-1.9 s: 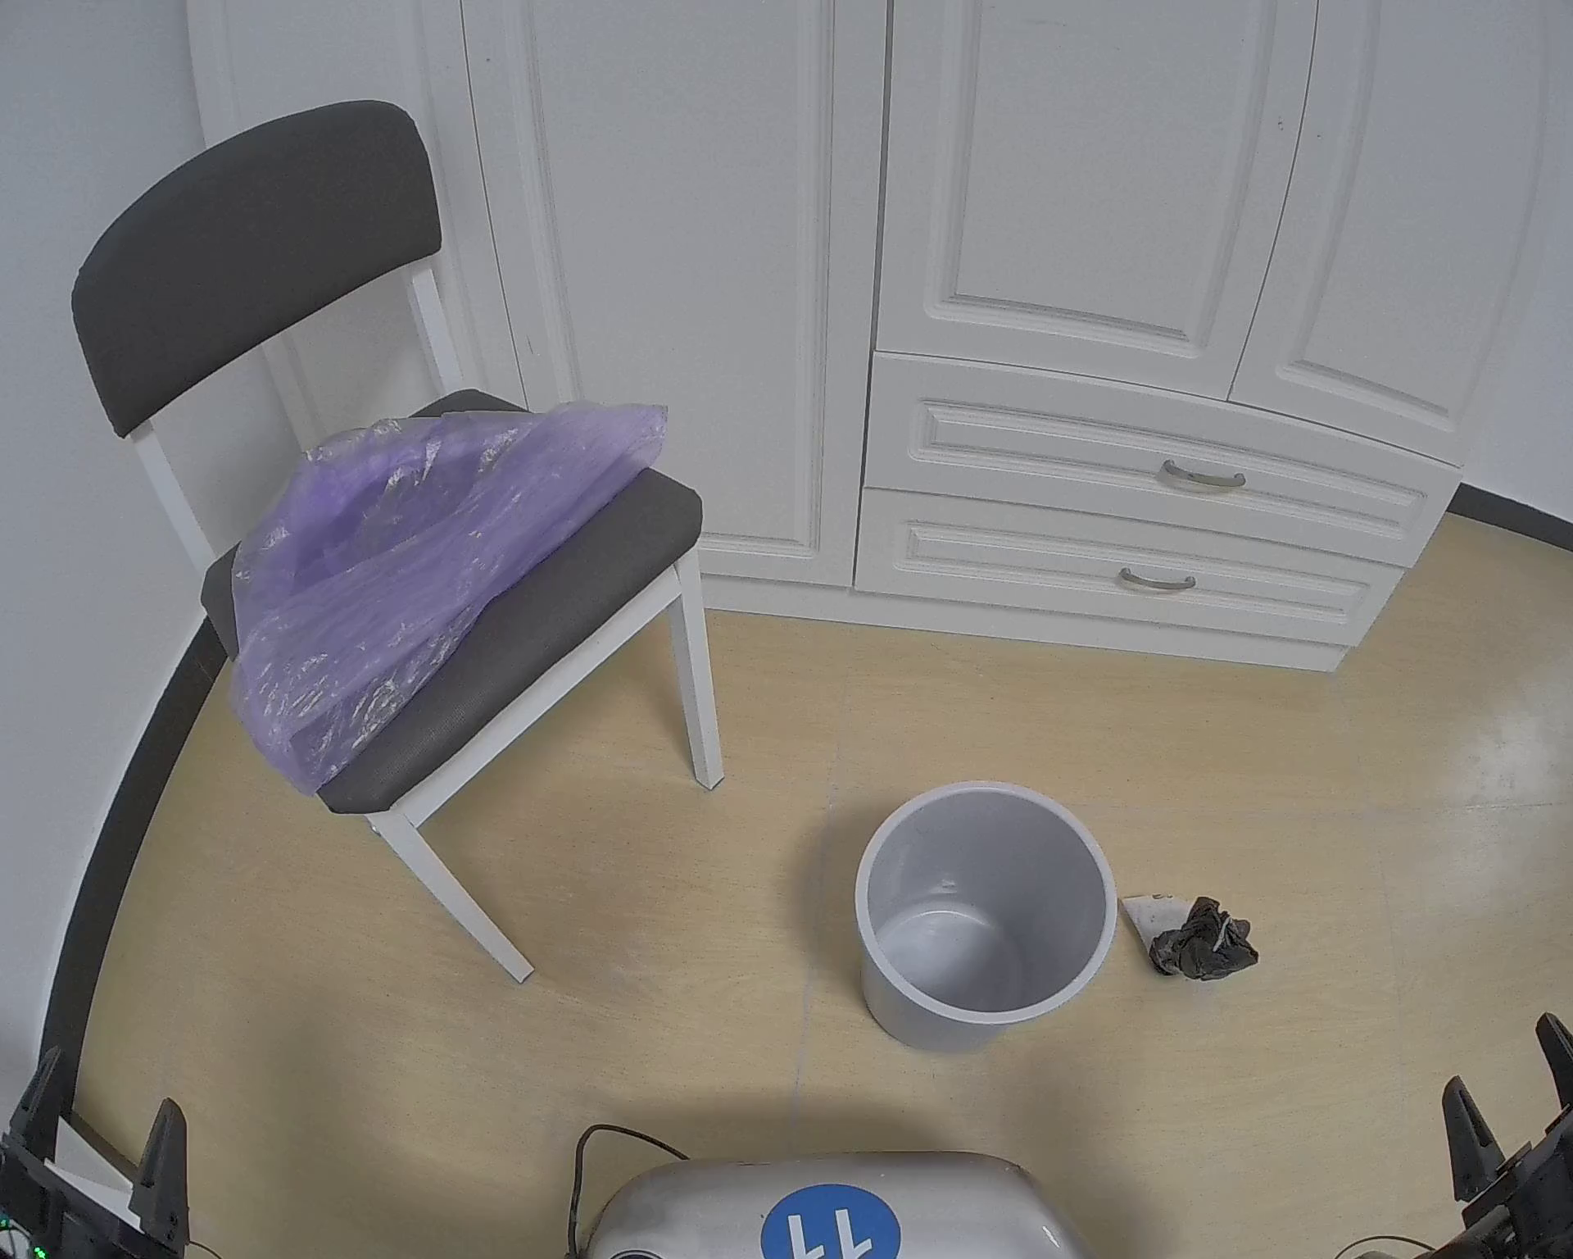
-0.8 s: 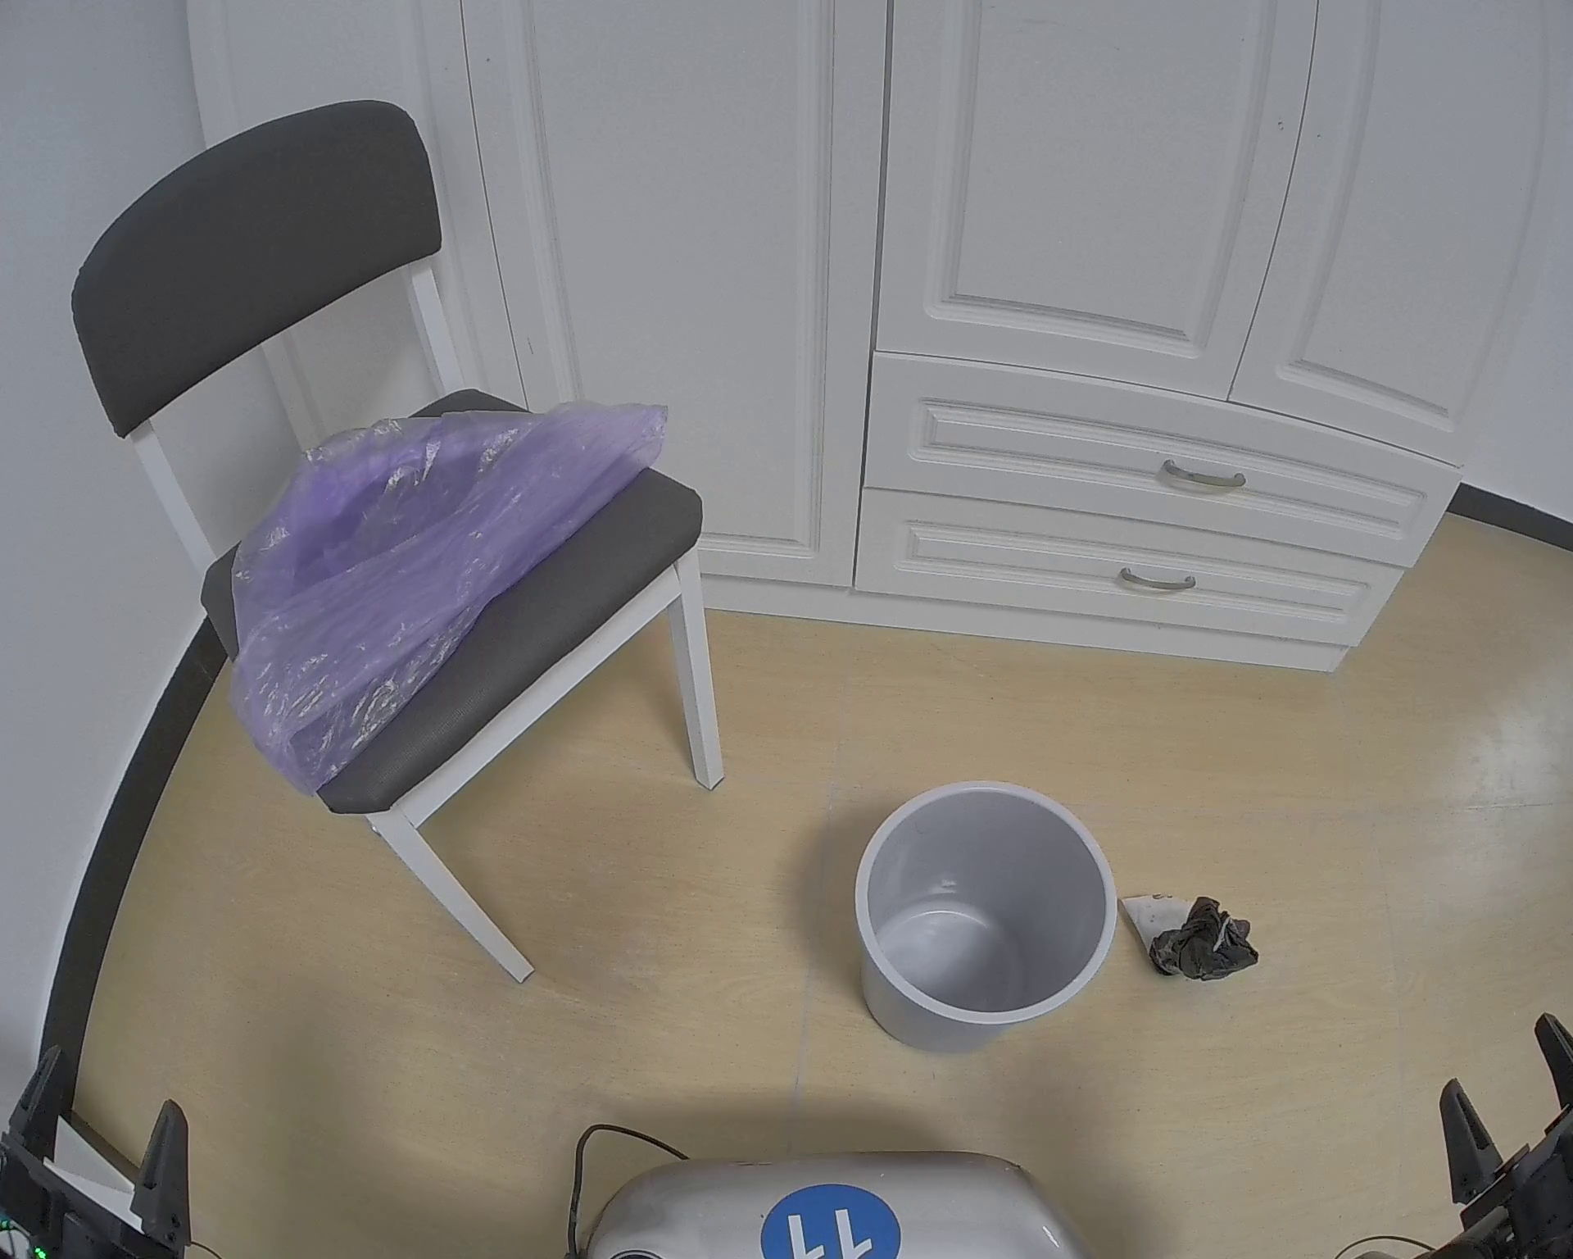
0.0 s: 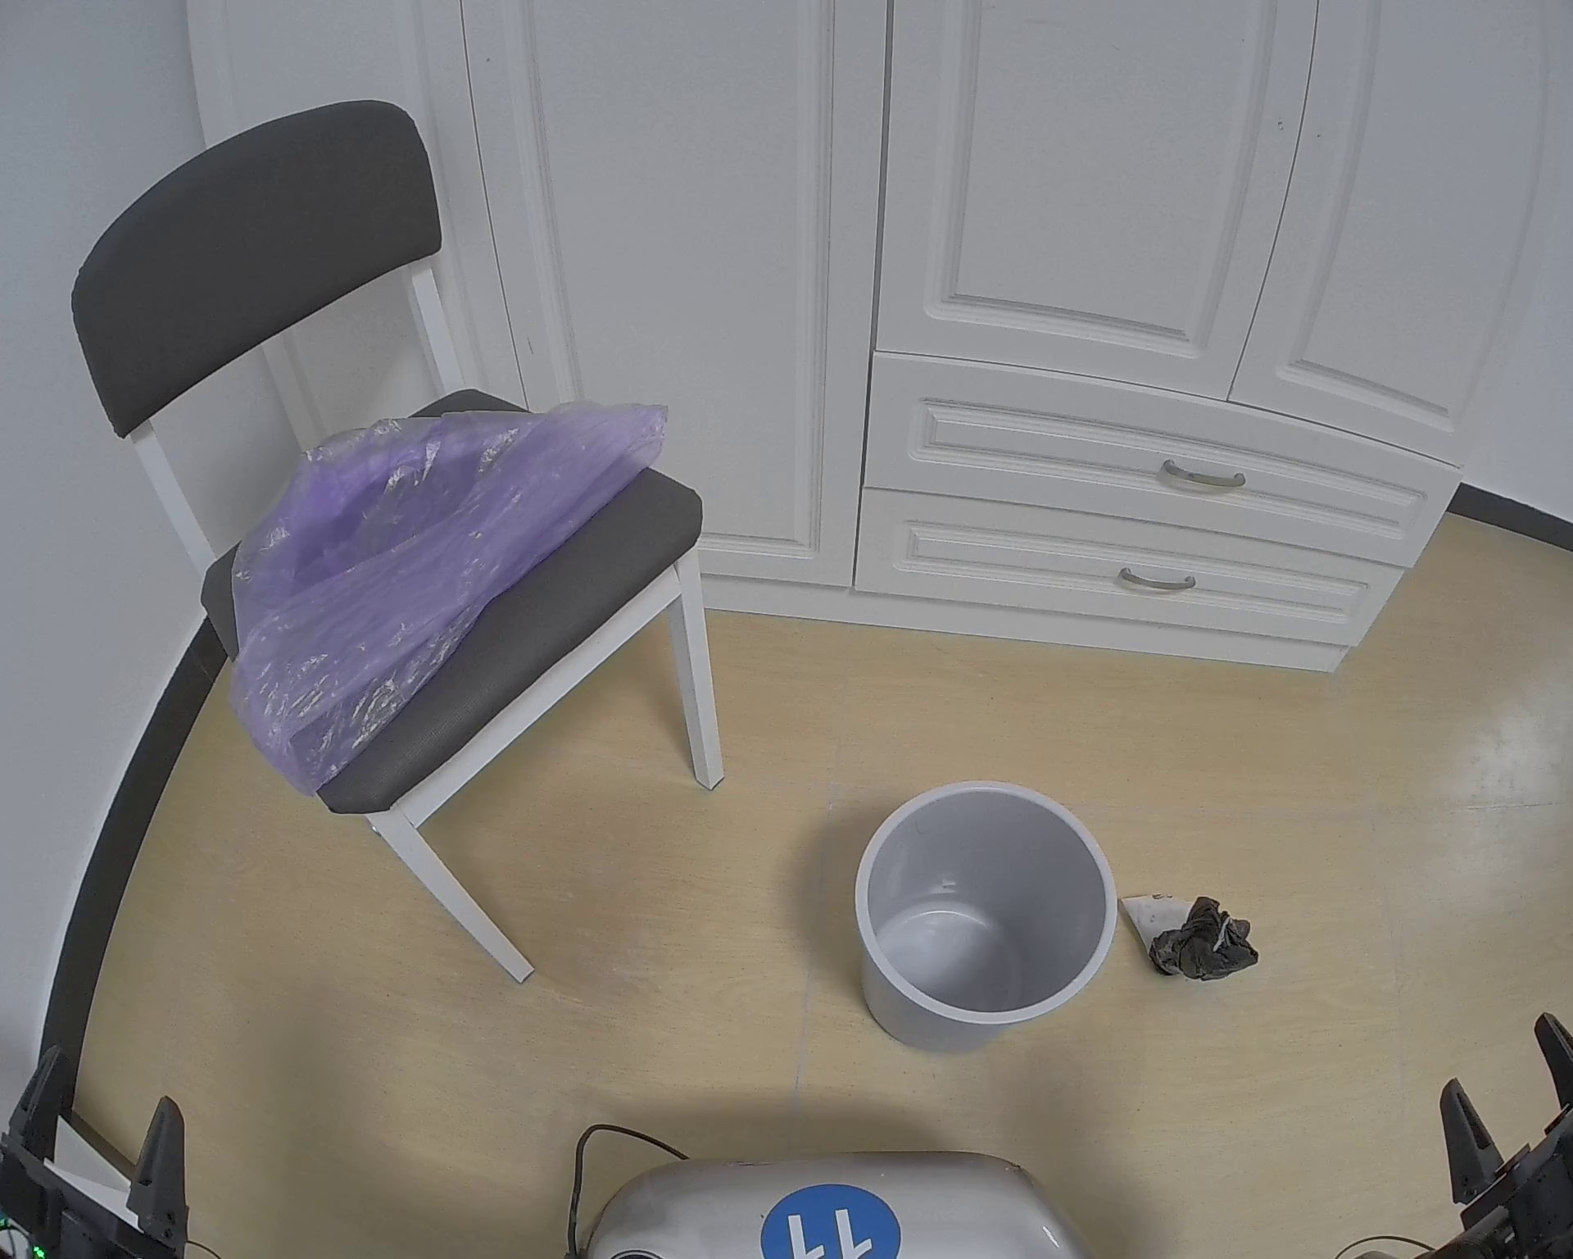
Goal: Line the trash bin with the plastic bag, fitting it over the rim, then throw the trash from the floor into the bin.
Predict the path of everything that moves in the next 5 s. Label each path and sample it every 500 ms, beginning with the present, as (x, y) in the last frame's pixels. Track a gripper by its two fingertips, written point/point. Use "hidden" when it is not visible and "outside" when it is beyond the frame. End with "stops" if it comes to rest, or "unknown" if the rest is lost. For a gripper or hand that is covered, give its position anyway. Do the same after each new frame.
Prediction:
robot's left gripper: (63, 1054)/(168, 1101) (29, 1004)/(130, 1073) (8, 839)/(113, 885) (66, 749)/(184, 793) (105, 709)/(227, 770) (193, 672)/(315, 732) (212, 671)/(327, 726) (200, 653)/(310, 710) (201, 643)/(308, 697) (195, 646)/(302, 700) (242, 668)/(248, 671)
robot's right gripper: (1453, 1085)/(1539, 1023) (1502, 1029)/(1571, 938) (1488, 685)/(1550, 652) (1393, 616)/(1479, 564) (1279, 614)/(1366, 639) (1220, 676)/(1310, 681) (1214, 682)/(1305, 687) (1211, 689)/(1298, 692) (1219, 684)/(1305, 689) stops

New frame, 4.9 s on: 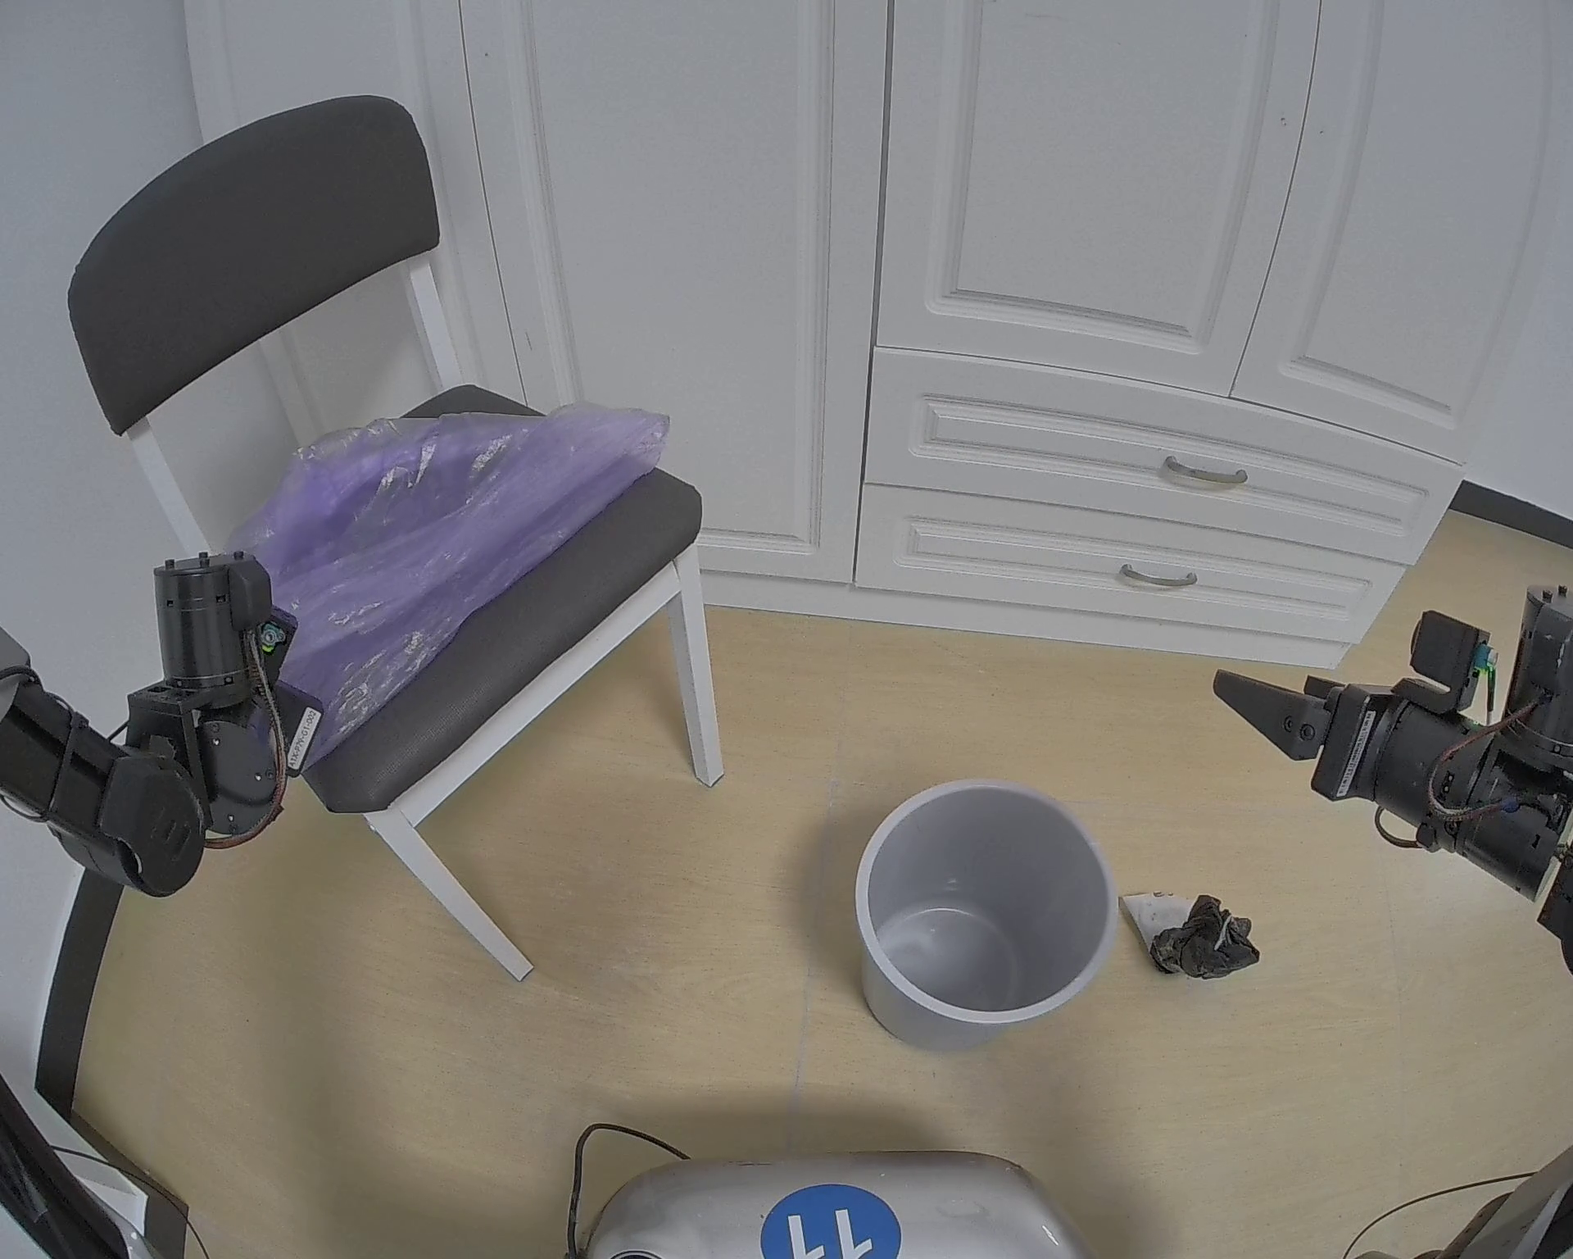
purple plastic bag: (410, 556) (434, 548) (473, 539) (551, 561) (607, 588) (626, 615) (630, 637) (637, 655) (637, 666) (618, 662) (590, 645)
robot's left gripper: (242, 671)/(248, 674) (261, 623)/(267, 625) (370, 567)/(377, 567) (464, 525)/(473, 524) (477, 533)/(485, 533) (473, 492)/(482, 492) (475, 472)/(484, 472) (483, 485)/(493, 485) (491, 489)/(500, 490) (493, 469)/(503, 470) (408, 395)/(416, 395)
robot's right gripper: (1223, 681)/(1309, 686) (1289, 639)/(1365, 653) (1276, 690)/(1358, 679) (1167, 653)/(1280, 642) (1018, 723)/(1142, 692) (929, 815)/(1056, 778) (887, 801)/(1011, 789) (927, 808)/(1050, 785) (939, 810)/(1062, 783) (887, 773)/(1007, 770) (873, 737)/(979, 758)

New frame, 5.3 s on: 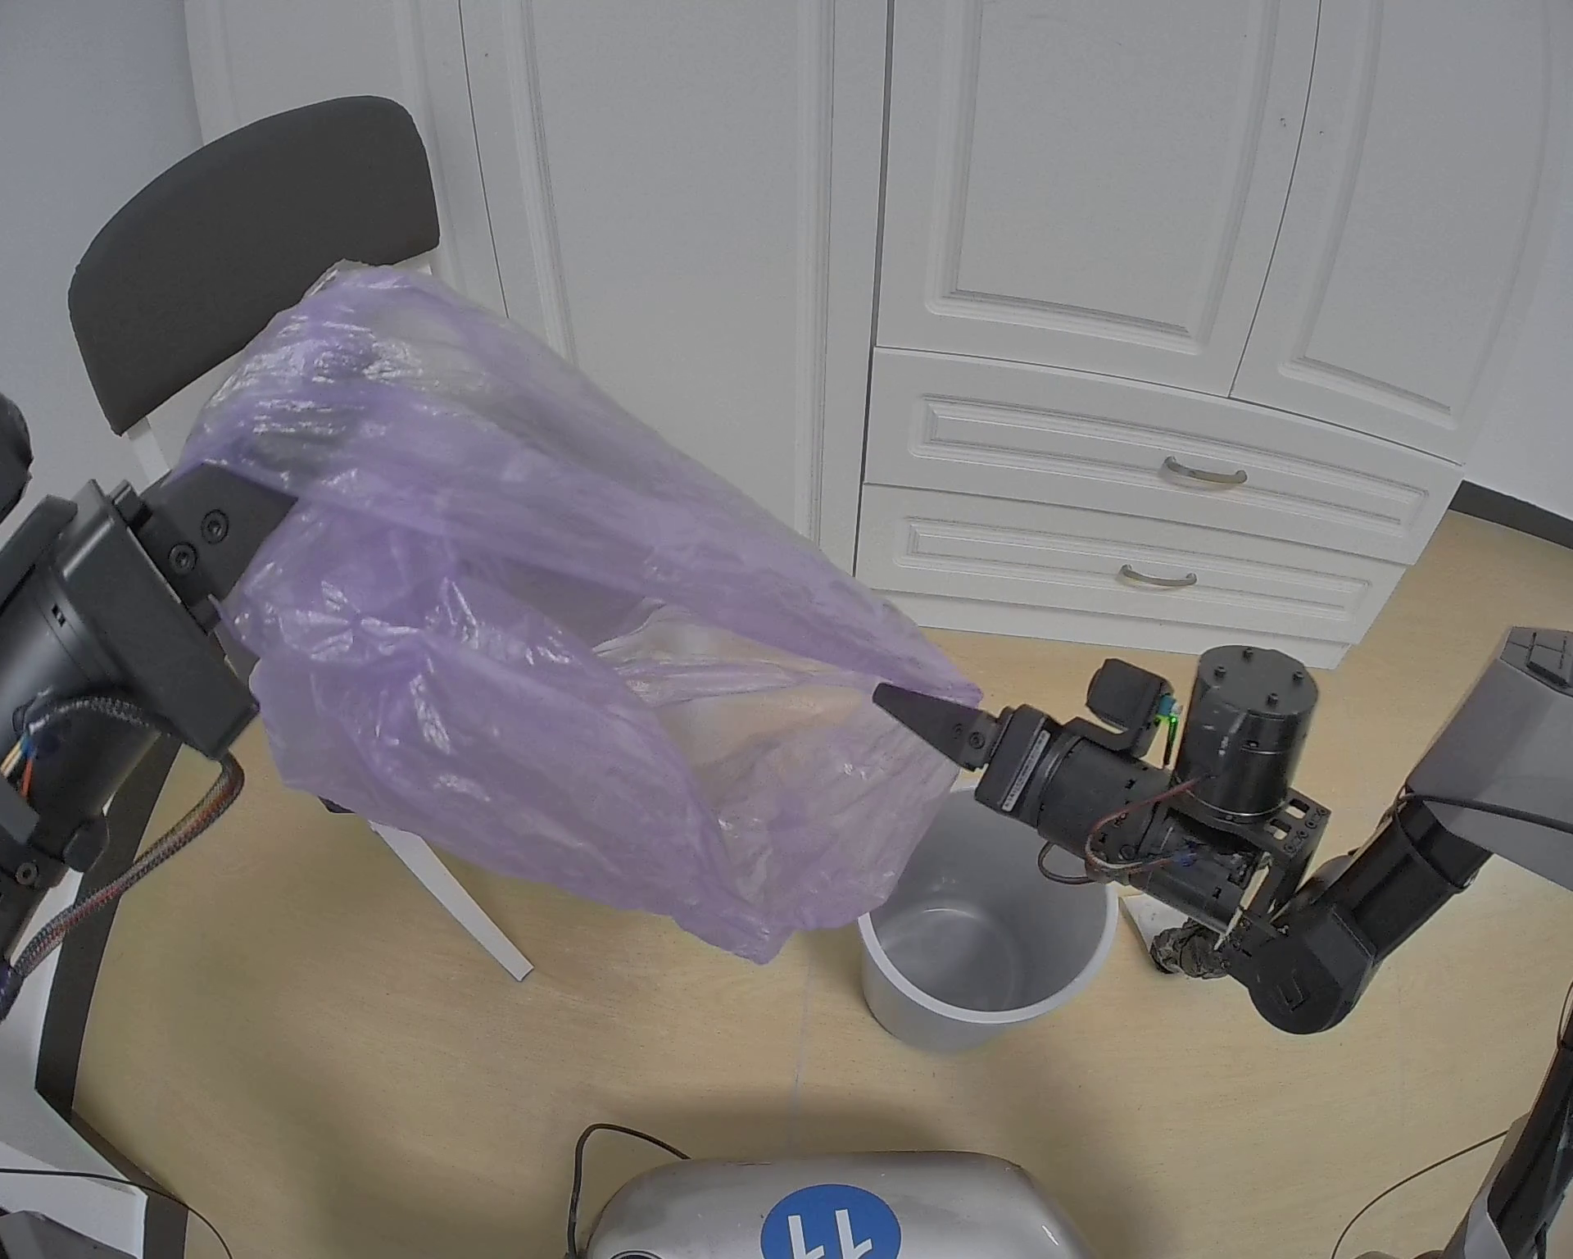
purple plastic bag: (565, 620) (536, 598) (549, 648) (557, 676) (559, 684) (579, 699) (627, 724) (674, 749) (780, 768) (971, 775) (967, 791)
robot's left gripper: (368, 364)/(376, 362) (335, 342)/(341, 340) (354, 386)/(360, 385) (357, 392)/(364, 392) (363, 401)/(370, 401) (372, 409)/(378, 409) (380, 418)/(387, 418) (438, 461)/(447, 463) (566, 587)/(577, 590) (634, 700)/(643, 702) (614, 722)/(622, 724)
robot's right gripper: (884, 696)/(960, 735) (906, 751)/(976, 768) (901, 754)/(976, 764) (903, 771)/(978, 777) (902, 769)/(978, 776) (901, 766)/(977, 774) (943, 765)/(947, 765) (973, 742)/(977, 741) (1079, 765)/(1085, 765) (1258, 629)/(1264, 629) (1330, 702)/(1336, 699)

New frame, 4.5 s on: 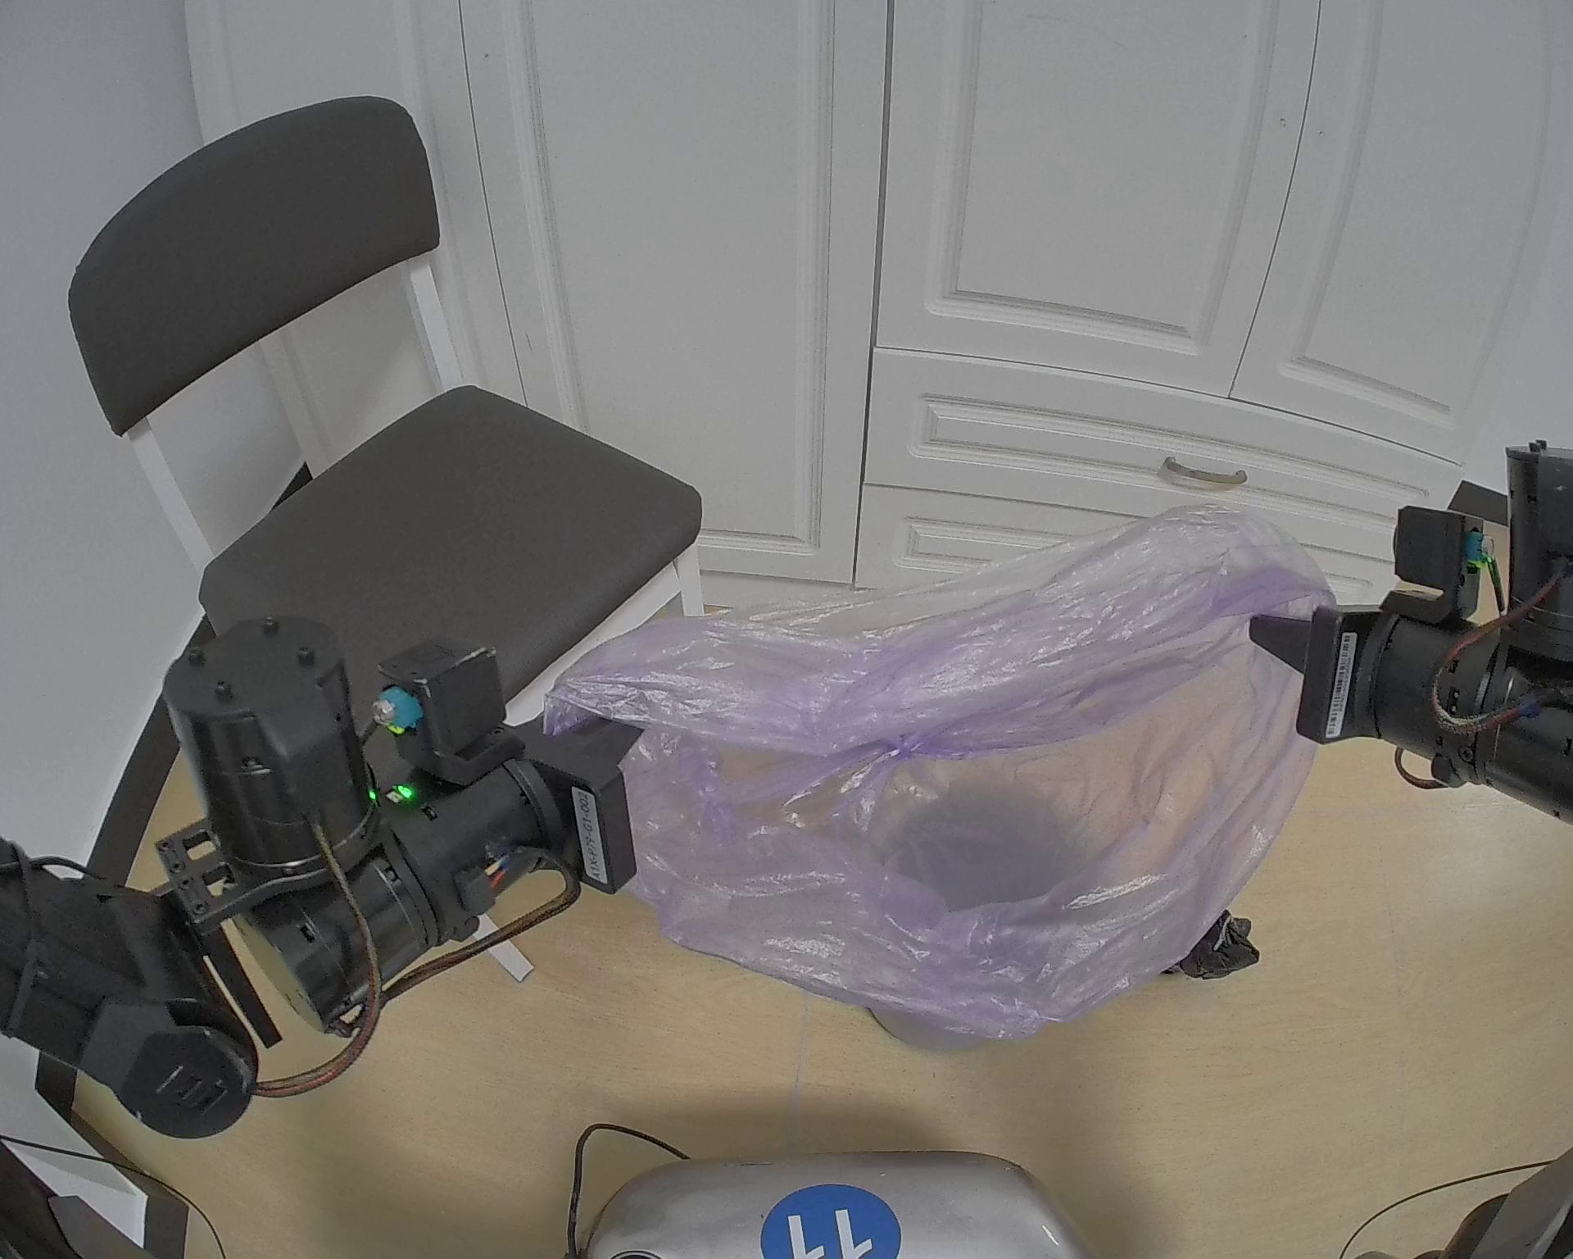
purple plastic bag: (971, 775) (967, 791) (963, 807) (962, 807) (964, 787) (963, 787) (992, 821) (1011, 849) (1009, 865) (1003, 892) (989, 900)
robot's left gripper: (634, 700)/(643, 702) (614, 722)/(622, 724) (589, 735)/(597, 737) (559, 725)/(567, 727) (542, 716)/(549, 718) (556, 706)/(563, 709) (658, 700)/(666, 703) (769, 744)/(777, 747) (818, 757)/(826, 758) (833, 800)/(841, 801) (819, 774)/(826, 774)
robot's right gripper: (1258, 629)/(1264, 629) (1330, 702)/(1336, 699) (1349, 759)/(1354, 755) (1369, 775)/(1374, 771) (1387, 792)/(1392, 787) (1385, 780)/(1390, 775) (1360, 793)/(1365, 788) (1295, 813)/(1300, 807) (1218, 806)/(1223, 800) (1157, 853)/(1162, 848) (1142, 856)/(1146, 852)

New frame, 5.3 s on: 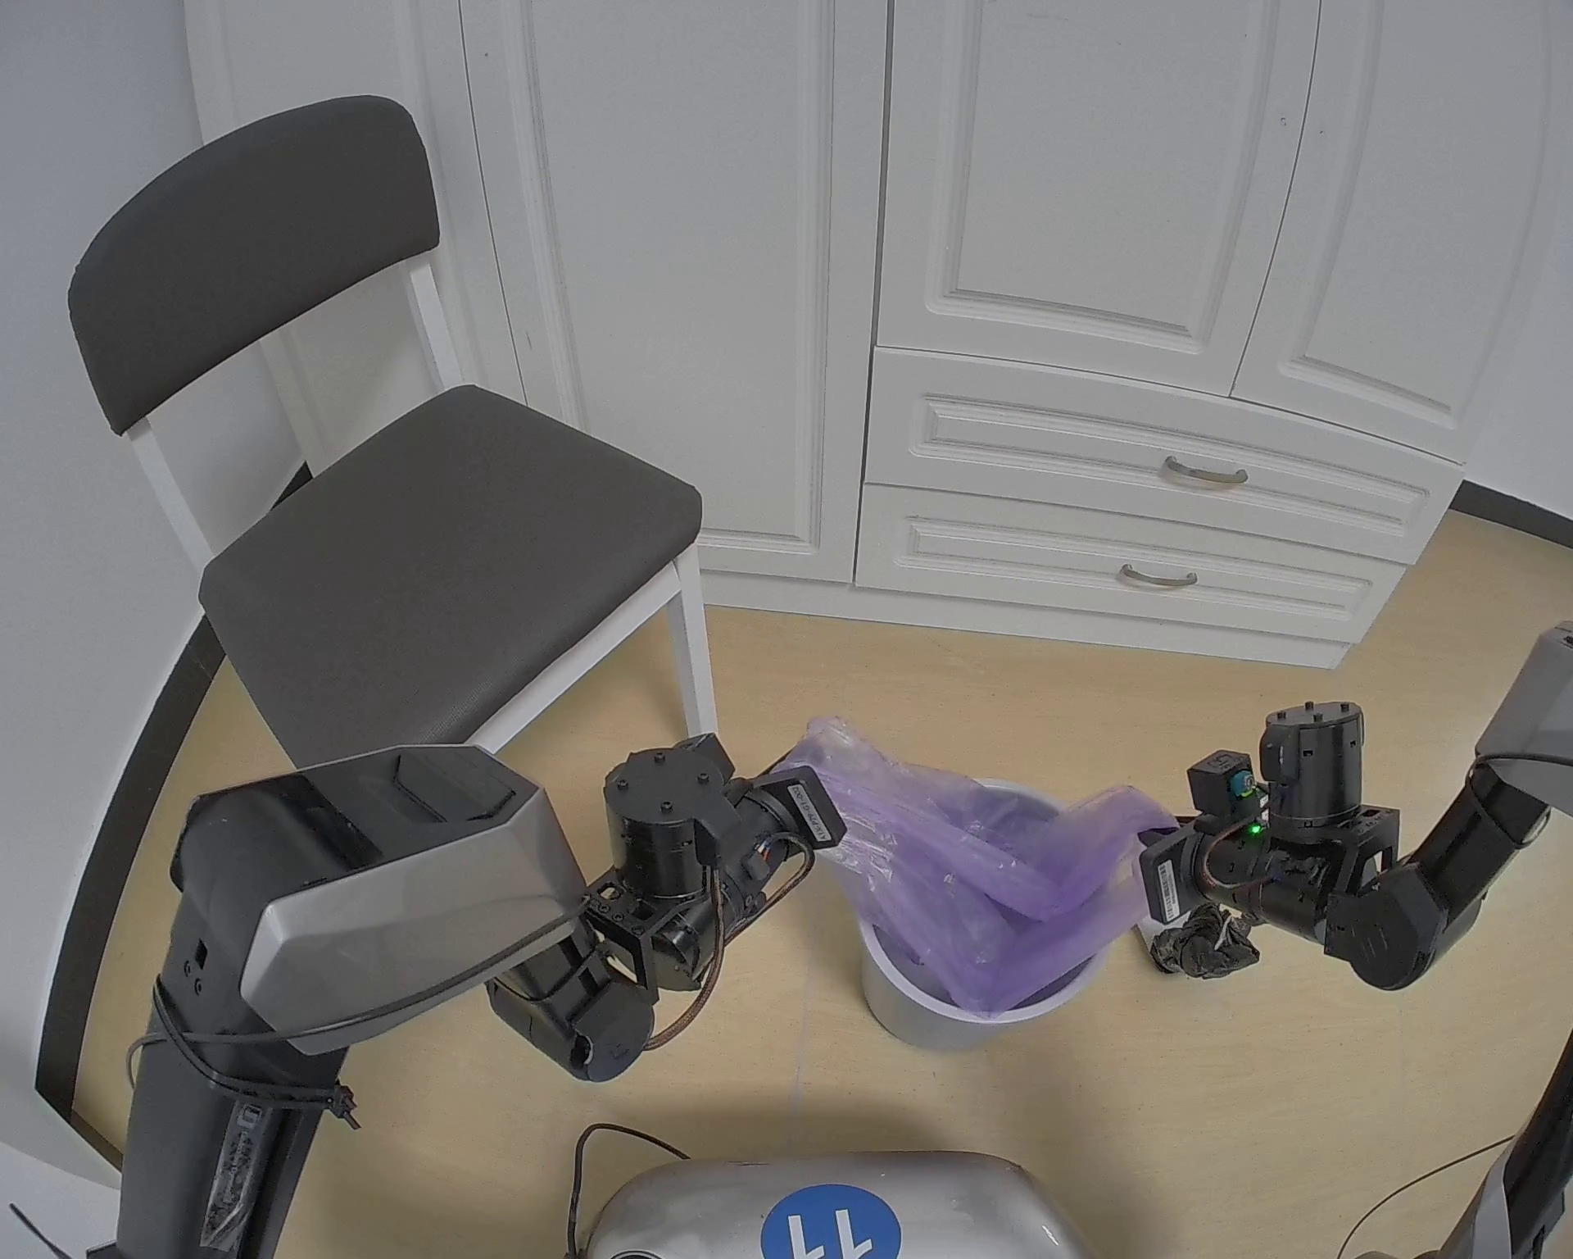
purple plastic bag: (978, 875) (997, 886) (1014, 891) (1020, 894) (1027, 897) (1029, 901) (1015, 905) (1001, 910) (995, 909) (1000, 899) (1005, 890)
robot's left gripper: (806, 748)/(812, 746) (822, 802)/(828, 801) (863, 771)/(869, 771) (895, 775)/(901, 776) (918, 799)/(924, 800) (937, 787)/(943, 786) (959, 771)/(965, 770) (968, 821)/(973, 820) (875, 800)/(881, 799) (788, 827)/(794, 825) (757, 823)/(763, 822)
robot's right gripper: (1147, 829)/(1152, 826) (1195, 815)/(1199, 812) (1206, 822)/(1210, 820) (1202, 815)/(1207, 813) (1200, 811)/(1204, 809) (1194, 837)/(1199, 834) (1132, 857)/(1137, 855) (1070, 870)/(1074, 869) (1161, 832)/(1166, 831) (1237, 834)/(1241, 833) (1256, 858)/(1260, 857)

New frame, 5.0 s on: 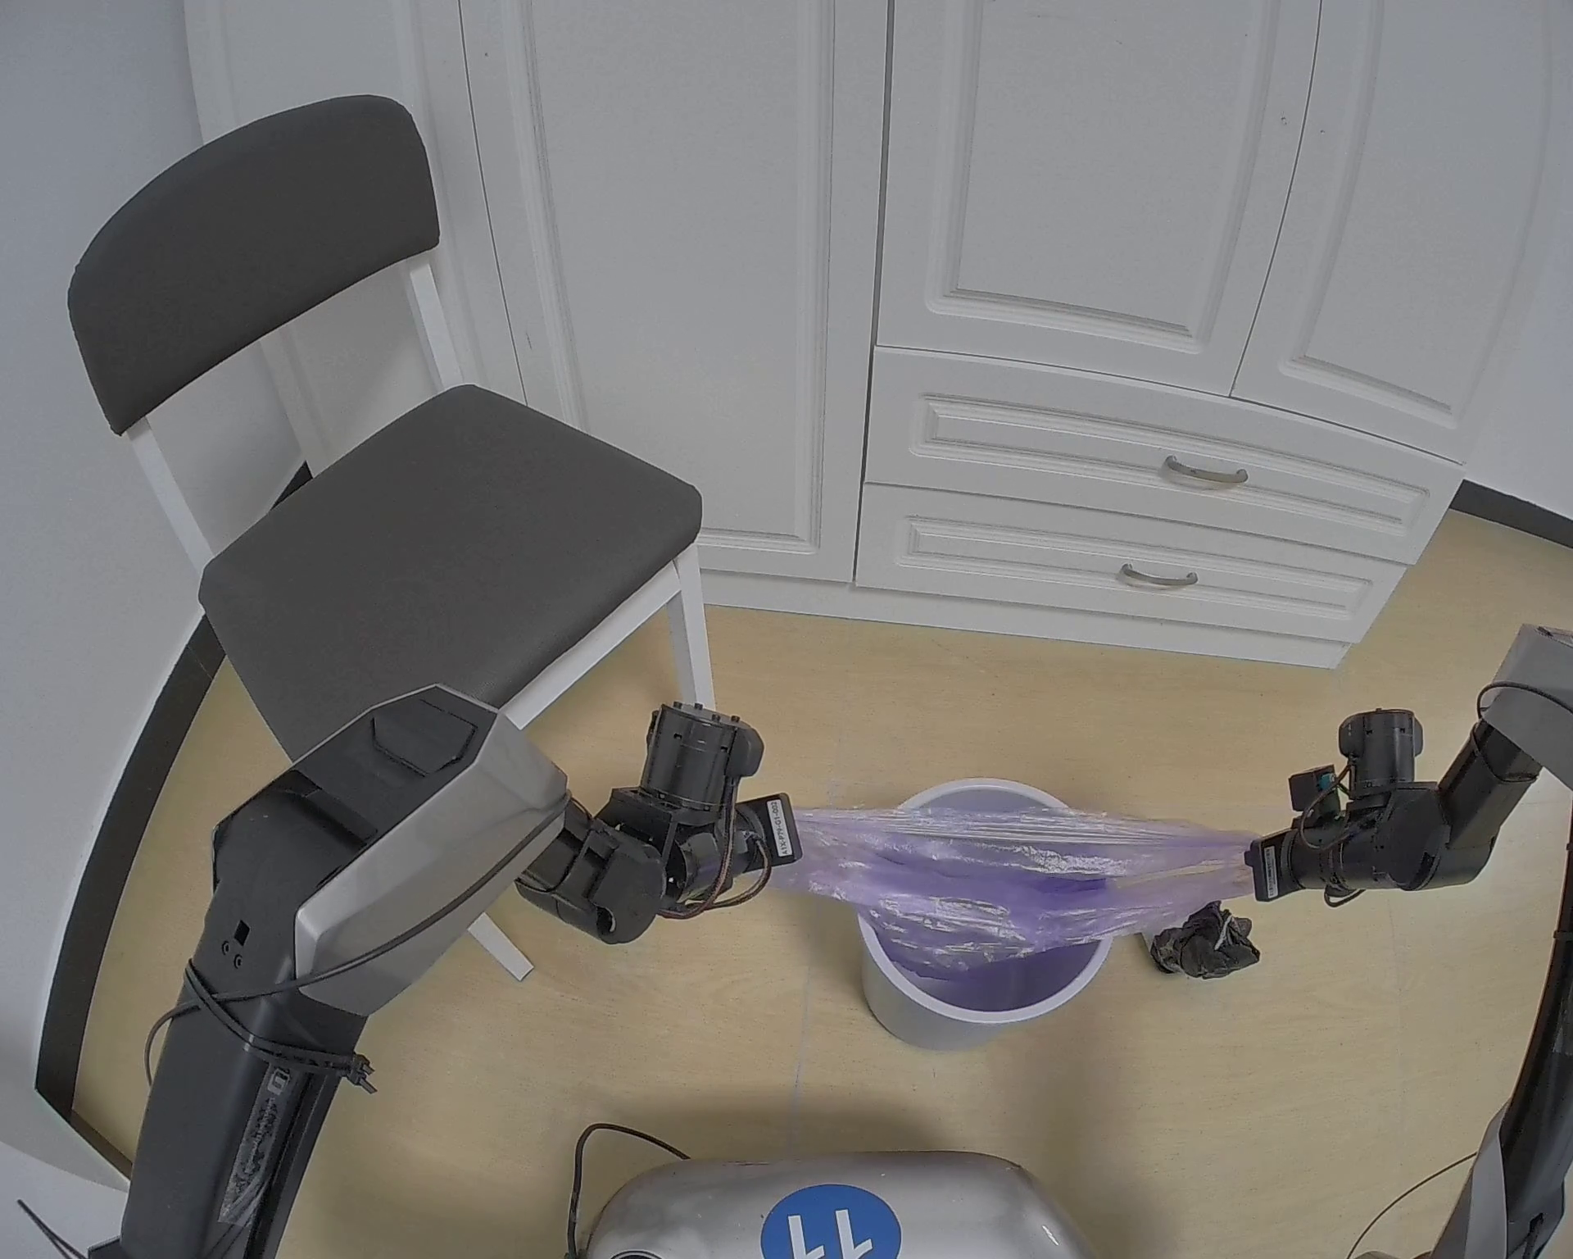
purple plastic bag: (1005, 890) (1013, 912) (1016, 935) (1006, 950) (991, 944) (975, 939) (969, 934) (971, 930) (982, 931) stops
robot's left gripper: (757, 823)/(763, 822) (749, 870)/(754, 869) (741, 916)/(747, 916) (750, 945)/(756, 946) (762, 949)/(768, 949) (756, 889)/(762, 889) (750, 883)/(756, 883) (755, 869)/(761, 869) (752, 877)/(758, 877) (727, 891)/(733, 891) (729, 888)/(735, 888)
robot's right gripper: (1256, 858)/(1260, 857) (1277, 881)/(1280, 879) (1294, 920)/(1297, 917) (1286, 961)/(1289, 957) (1253, 980)/(1257, 976) (1212, 938)/(1216, 935) (1197, 945)/(1200, 942) (1173, 953)/(1234, 896) (1214, 916)/(1256, 876) (1244, 910)/(1265, 892) (1279, 853)/(1298, 839)

